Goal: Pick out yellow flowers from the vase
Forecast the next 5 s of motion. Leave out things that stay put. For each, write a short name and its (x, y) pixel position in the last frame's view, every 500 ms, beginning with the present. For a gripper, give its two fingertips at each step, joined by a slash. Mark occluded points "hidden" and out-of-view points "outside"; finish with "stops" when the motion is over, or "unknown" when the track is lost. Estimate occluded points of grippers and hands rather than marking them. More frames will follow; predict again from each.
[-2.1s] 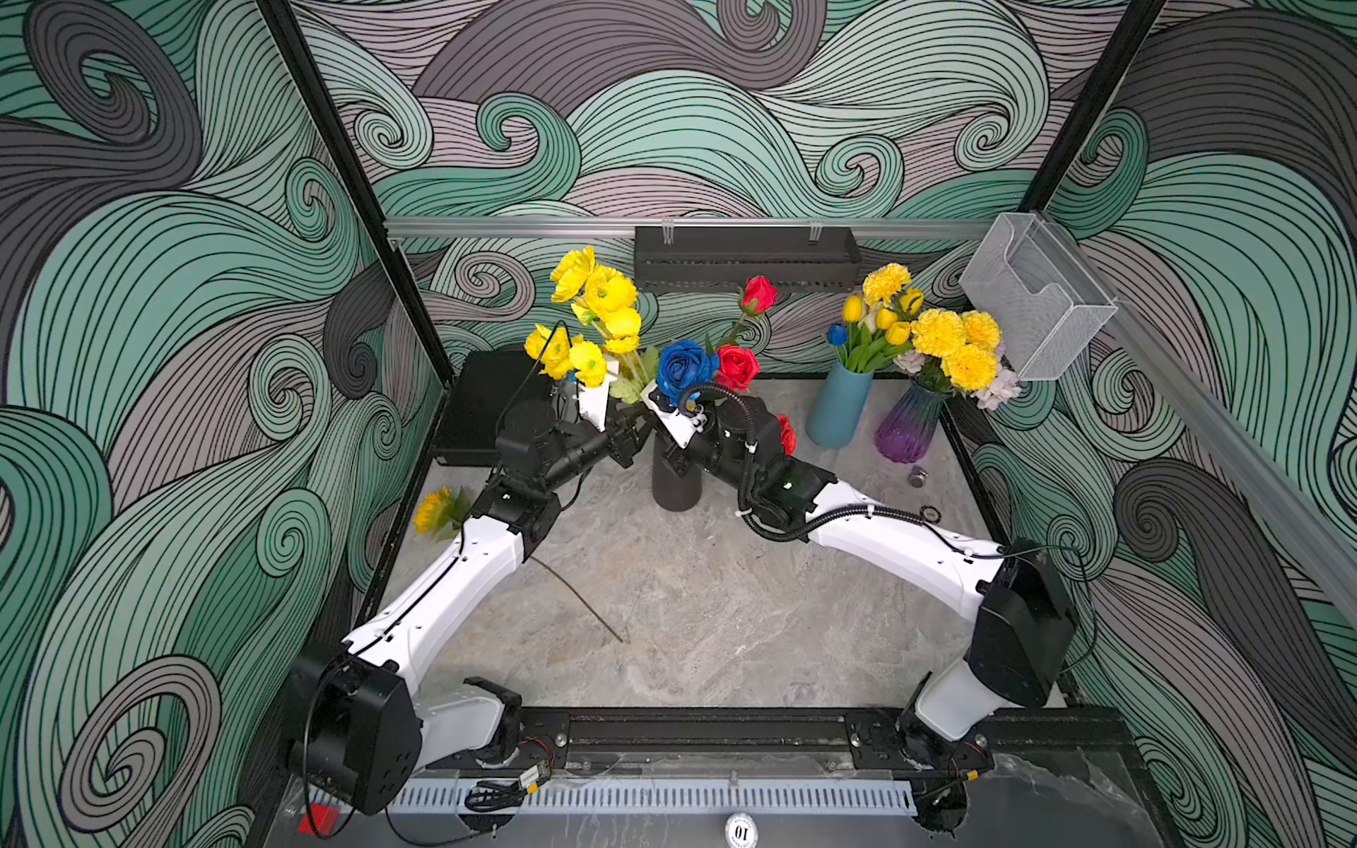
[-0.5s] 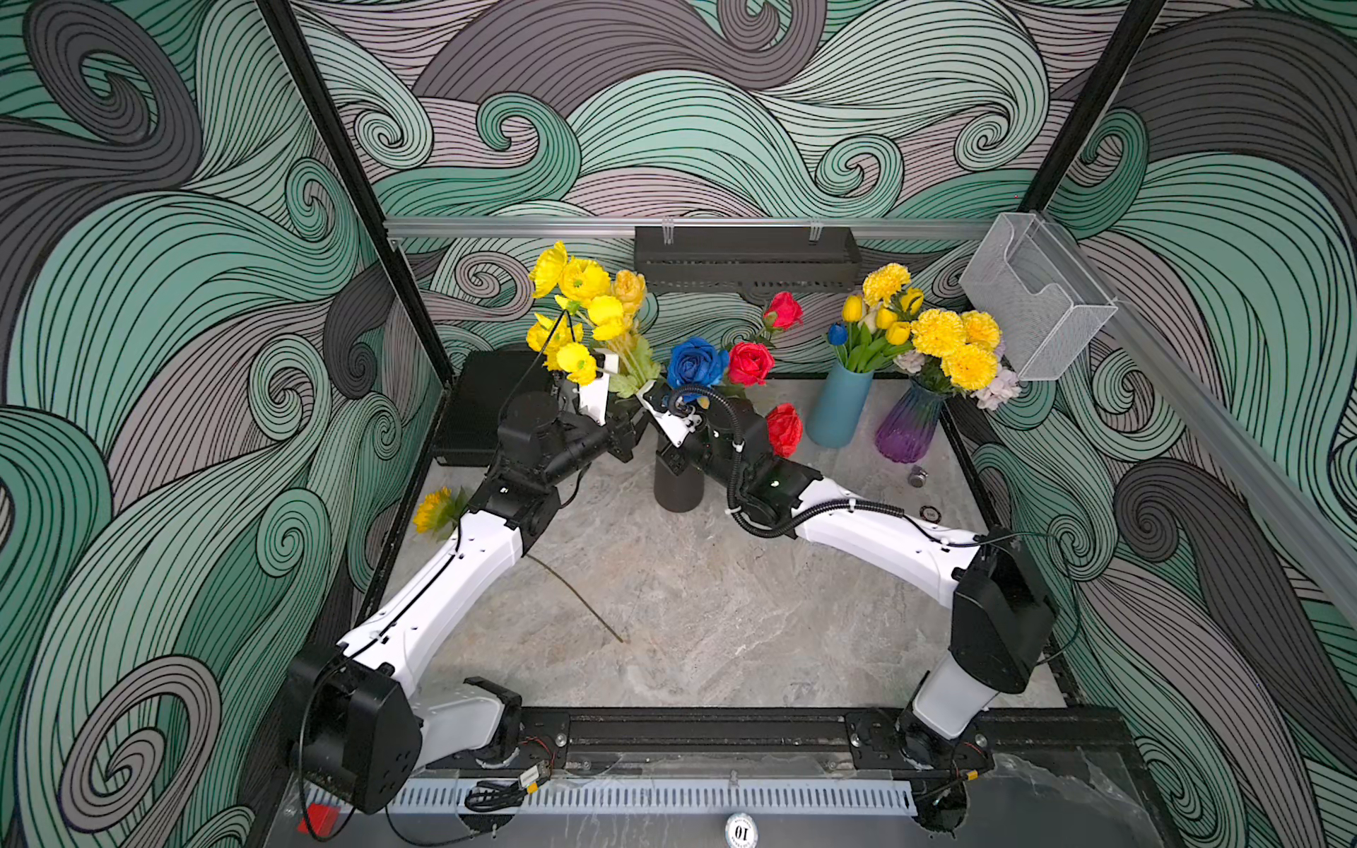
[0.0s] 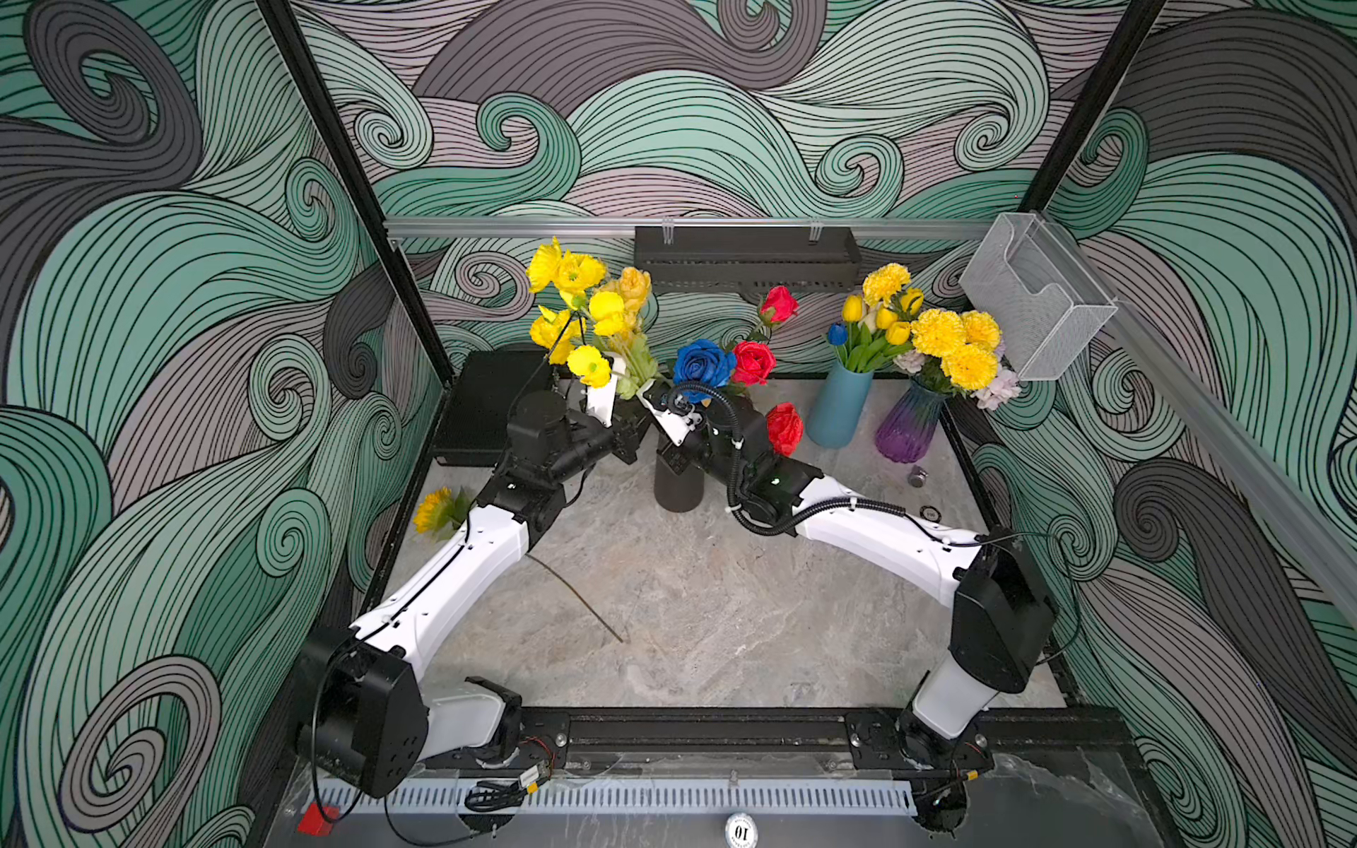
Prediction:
yellow poppy stem: (594, 341) (575, 339) (553, 329) (519, 318) (522, 316) (471, 337) (475, 376) (479, 415) (494, 456) (524, 500) (543, 538)
yellow peony stem: (615, 339) (594, 339) (594, 340) (583, 341) (583, 348) stops
blue rose: (702, 375) (704, 382) (738, 386) (738, 396) (742, 394) (744, 394) stops
robot's left gripper: (658, 400)/(663, 403) (651, 391)/(653, 392) (640, 386)/(642, 386) (613, 372)/(615, 373) (612, 373)/(614, 374) (569, 400)/(571, 401) (513, 439)/(515, 438) (504, 451)/(507, 451) (531, 489)/(533, 488) (537, 509)/(538, 508) (537, 524)/(542, 518)
robot's right gripper: (647, 414)/(649, 411) (643, 430)/(661, 410) (651, 432)/(671, 411) (649, 434)/(672, 410) (645, 435)/(670, 408) (643, 435)/(670, 407) (633, 447)/(671, 403) (623, 471)/(656, 421) (619, 501)/(649, 444) (625, 540)/(653, 481) (642, 552)/(675, 499)

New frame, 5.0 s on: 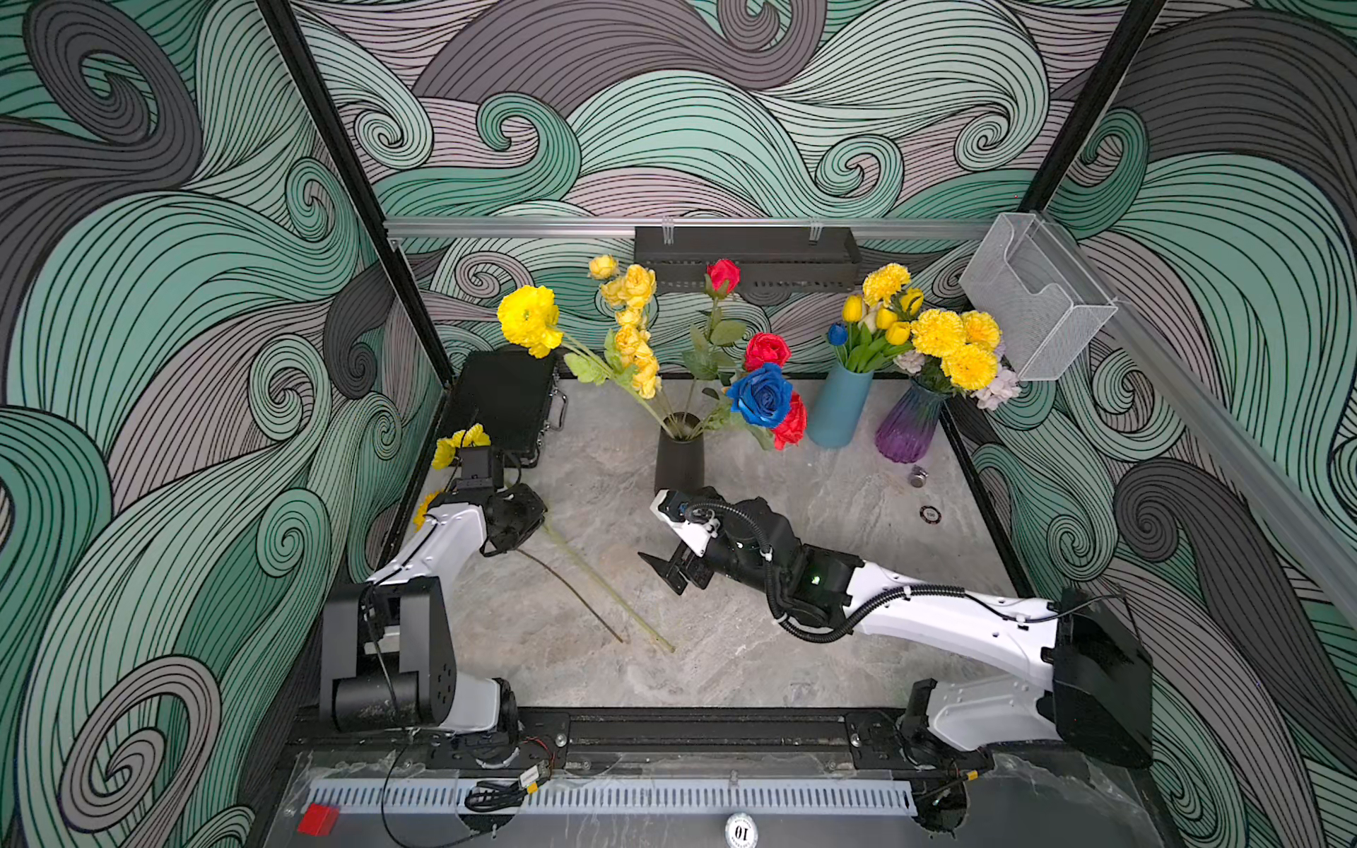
yellow peony stem: (583, 358) (583, 358) (583, 358) (583, 358) (583, 358) (586, 354) (586, 351) (582, 345) (576, 342) (555, 330) (499, 308)
blue rose: (753, 399) (753, 399) (753, 399) (753, 399) (753, 399) (752, 399) (749, 399) (747, 398) (754, 398) (731, 412) (727, 416)
robot's left gripper: (537, 524)/(542, 518) (520, 528)/(535, 513) (499, 522)/(525, 494) (552, 484)/(577, 467) (614, 432)/(636, 428) (634, 413)/(648, 413) (641, 400)/(652, 399) (648, 399)/(653, 399) (645, 399)/(648, 399) (633, 387)/(636, 387) (594, 357)/(596, 357)
robot's right gripper: (642, 552)/(675, 499) (656, 541)/(695, 492) (672, 524)/(716, 480) (684, 518)/(729, 478) (693, 517)/(740, 480) (694, 518)/(741, 482) (695, 517)/(742, 481) (696, 517)/(742, 481) (695, 517)/(741, 482) (688, 523)/(729, 485) (680, 523)/(710, 485)

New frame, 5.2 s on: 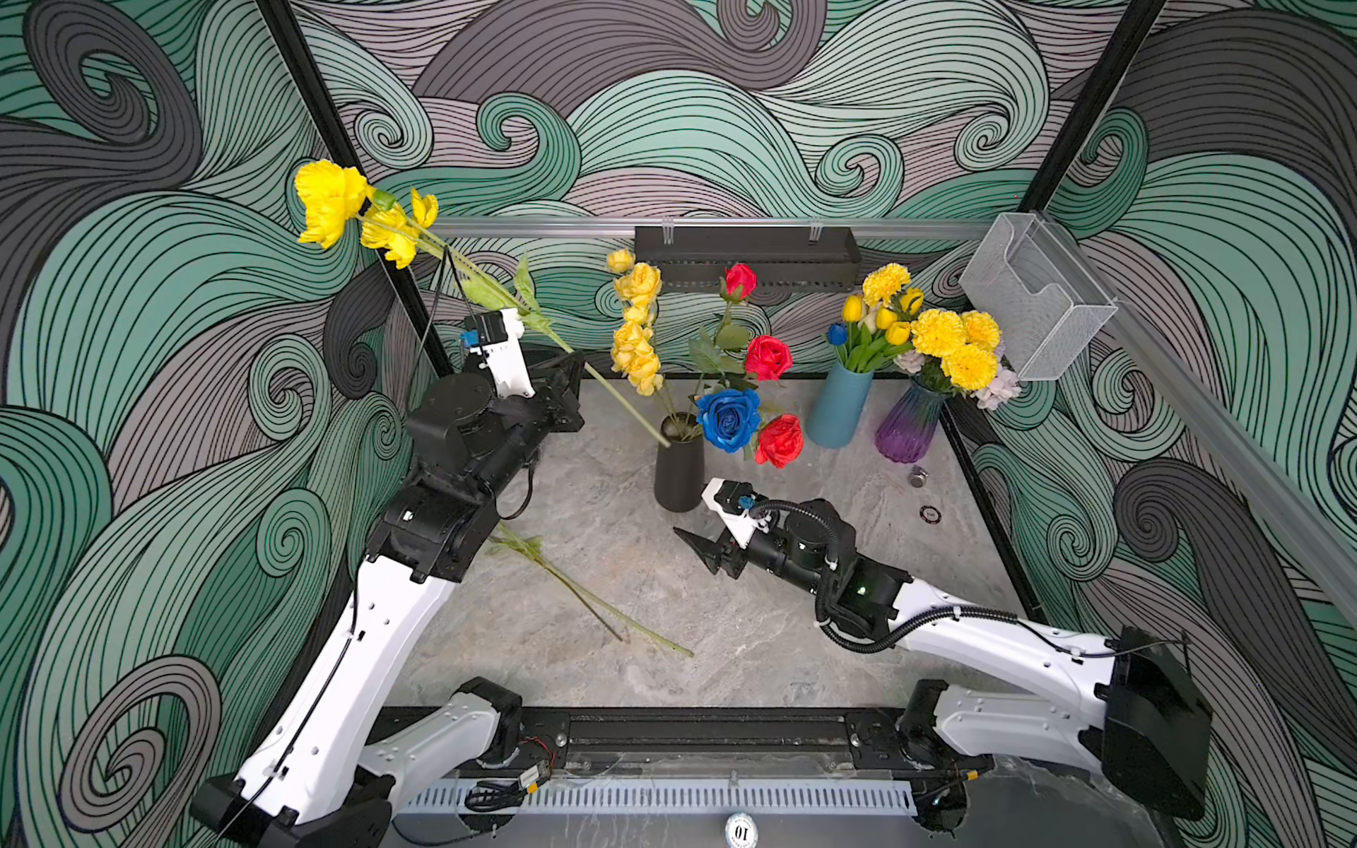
yellow peony stem: (477, 299) (384, 335) (453, 379) (522, 423) (548, 467) (546, 510) (540, 541) (543, 550) stops
robot's left gripper: (579, 356)/(581, 356) (533, 392)/(535, 391) (579, 454)/(581, 453) (606, 475)/(607, 475) (605, 484)/(611, 483) (464, 484)/(509, 479) (423, 491)/(479, 481) (430, 498)/(489, 489) (434, 499)/(492, 490) (440, 496)/(498, 487) (502, 476)/(550, 467)
robot's right gripper: (675, 530)/(701, 490) (646, 541)/(664, 504) (619, 522)/(637, 492) (614, 516)/(624, 500) (617, 513)/(619, 510) (616, 540)/(618, 537) (588, 564)/(589, 561) (583, 572)/(585, 569) (589, 578)/(599, 566) (602, 579)/(618, 559) (655, 557)/(675, 533)

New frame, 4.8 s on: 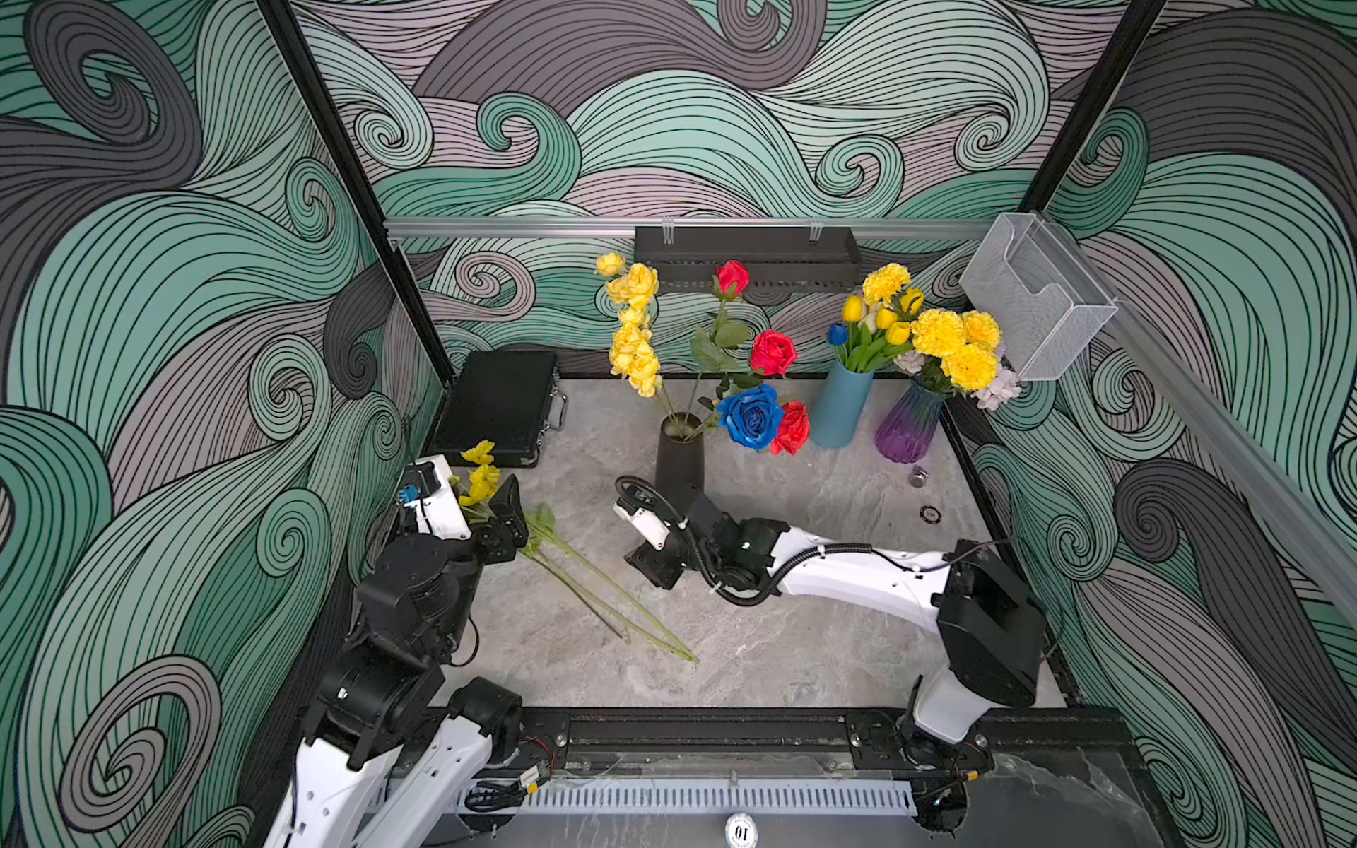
yellow rose spray: (636, 339) (636, 339) (636, 339) (638, 338) (641, 336) (647, 335) (641, 337) (632, 327) (618, 312) (594, 291) (553, 288)
robot's left gripper: (462, 487)/(516, 477) (575, 452)/(613, 447) (627, 430)/(655, 425) (644, 416)/(666, 412) (655, 399)/(670, 396) (663, 395)/(669, 394) (666, 394)/(668, 394) (660, 385)/(662, 385) (650, 373)/(652, 373) (632, 345)/(633, 345) (591, 334)/(593, 335)
robot's right gripper: (628, 558)/(646, 534) (682, 550)/(704, 526) (731, 523)/(759, 504) (735, 520)/(764, 503) (734, 519)/(762, 502) (733, 520)/(760, 503) (731, 522)/(758, 505) (729, 524)/(756, 506) (727, 520)/(754, 503) (726, 517)/(753, 499) (719, 510)/(744, 492)

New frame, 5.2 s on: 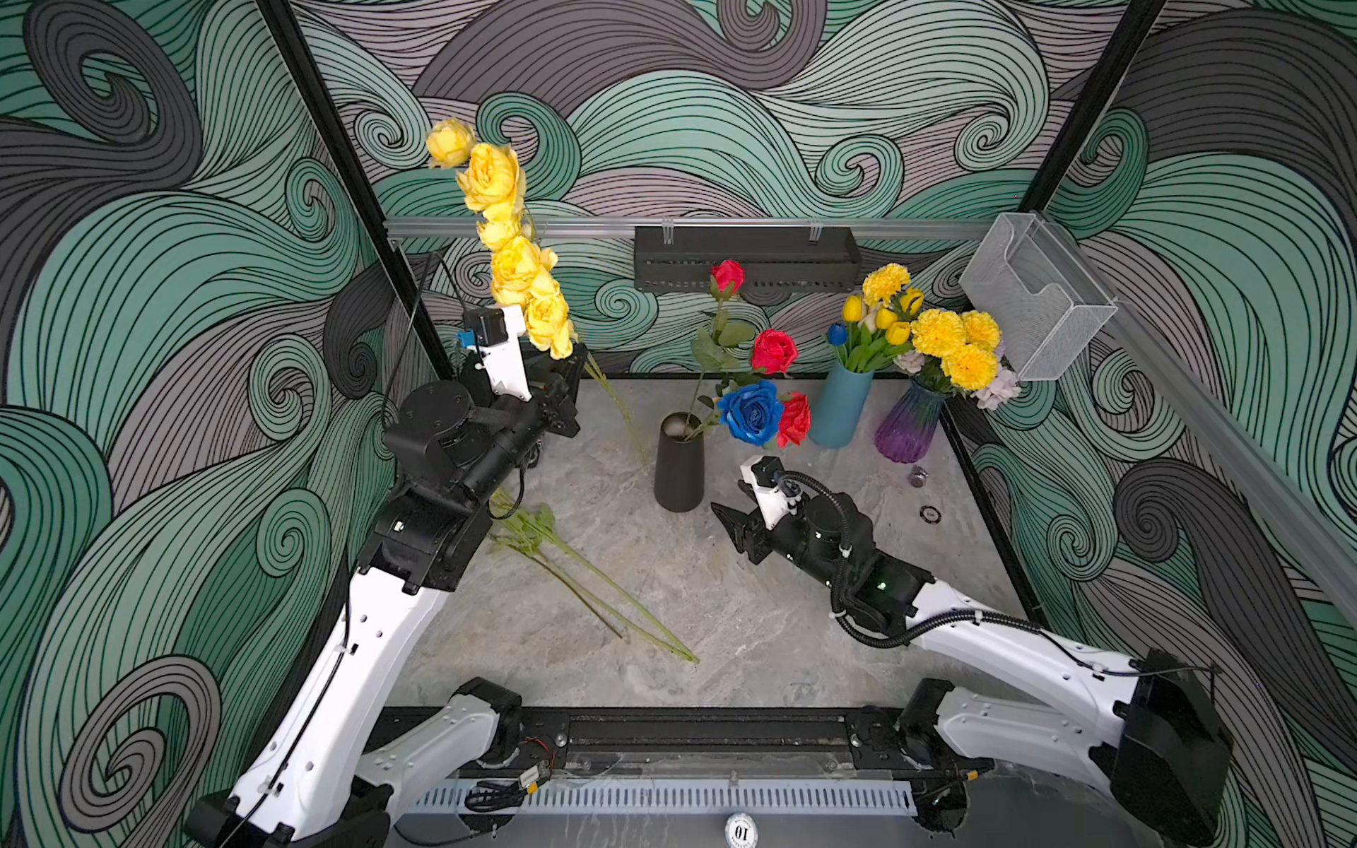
yellow rose spray: (536, 286) (570, 401) (594, 452) (605, 453) (609, 461) (587, 502) (548, 554) (542, 580) stops
robot's left gripper: (582, 348)/(585, 348) (594, 434)/(596, 434) (608, 470)/(609, 470) (619, 470)/(621, 470) (602, 476)/(621, 475) (425, 482)/(490, 457) (402, 494)/(474, 467) (407, 495)/(479, 470) (418, 493)/(489, 469) (532, 486)/(587, 476) (629, 464)/(667, 477)
robot's right gripper: (712, 506)/(737, 485) (668, 533)/(688, 507) (640, 530)/(658, 506) (640, 527)/(645, 521) (644, 523)/(647, 520) (631, 548)/(633, 545) (581, 591)/(582, 588) (583, 612)/(588, 602) (605, 615)/(614, 597) (712, 570)/(729, 546) (786, 509)/(821, 495)

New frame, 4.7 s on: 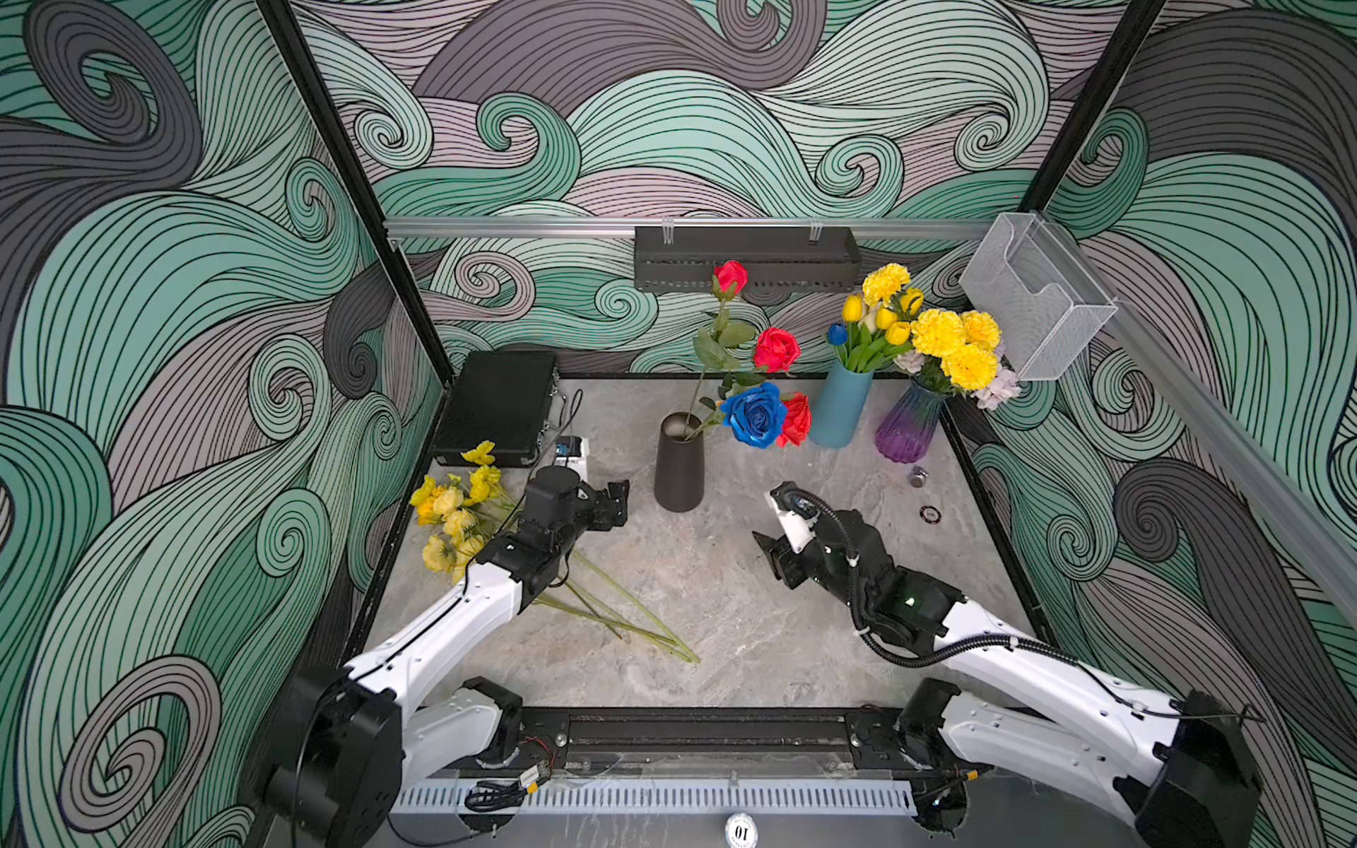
black vase: (678, 462) (678, 462) (679, 462) (680, 460) (655, 444) (625, 426) (599, 408) (591, 402) stops
blue rose: (751, 416) (750, 416) (738, 420) (745, 416) (720, 385) (691, 349) (657, 322) (645, 315) stops
red rose stems: (749, 356) (749, 356) (751, 358) (752, 356) (719, 339) (681, 318) (645, 302) (634, 298) stops
robot's left gripper: (583, 484)/(627, 484) (656, 447)/(691, 466) (669, 430)/(708, 455) (676, 425)/(708, 448) (674, 423)/(706, 446) (618, 393)/(654, 408) (574, 371)/(610, 378) (566, 368)/(610, 376) (554, 391)/(601, 396) (532, 434)/(577, 419) (556, 513)/(600, 501)
robot's right gripper: (755, 534)/(783, 513) (801, 505)/(839, 495) (797, 504)/(837, 495) (796, 503)/(835, 493) (796, 504)/(835, 494) (796, 504)/(837, 494) (795, 505)/(838, 494) (796, 506)/(840, 497) (804, 501)/(857, 495) (840, 464)/(897, 475) (822, 410)/(876, 414)

